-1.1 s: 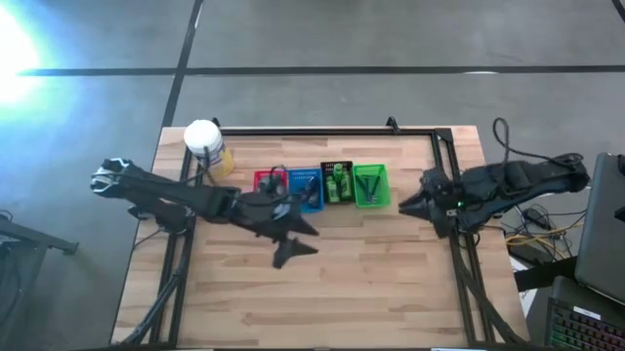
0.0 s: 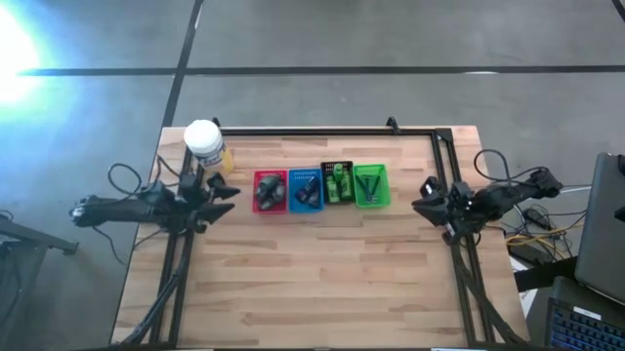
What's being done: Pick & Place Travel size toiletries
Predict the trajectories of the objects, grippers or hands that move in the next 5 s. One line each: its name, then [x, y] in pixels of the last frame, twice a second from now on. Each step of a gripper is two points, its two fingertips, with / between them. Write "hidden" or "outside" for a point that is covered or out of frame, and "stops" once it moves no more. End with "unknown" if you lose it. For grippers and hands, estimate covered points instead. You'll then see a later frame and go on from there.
robot's left gripper: [246, 195]/[242, 208] [244, 182]/[246, 195] [244, 183]/[247, 196] [244, 183]/[247, 196] [244, 183]/[247, 196] [244, 183]/[247, 196] [244, 183]/[247, 196] [244, 183]/[247, 196] [244, 183]/[247, 197] [248, 200]/[247, 217] [248, 200]/[247, 216]
robot's right gripper: [412, 208]/[410, 205] [413, 207]/[411, 201] [411, 209]/[409, 200] [409, 210]/[407, 199] [400, 205]/[399, 192] [397, 207]/[396, 196] stops

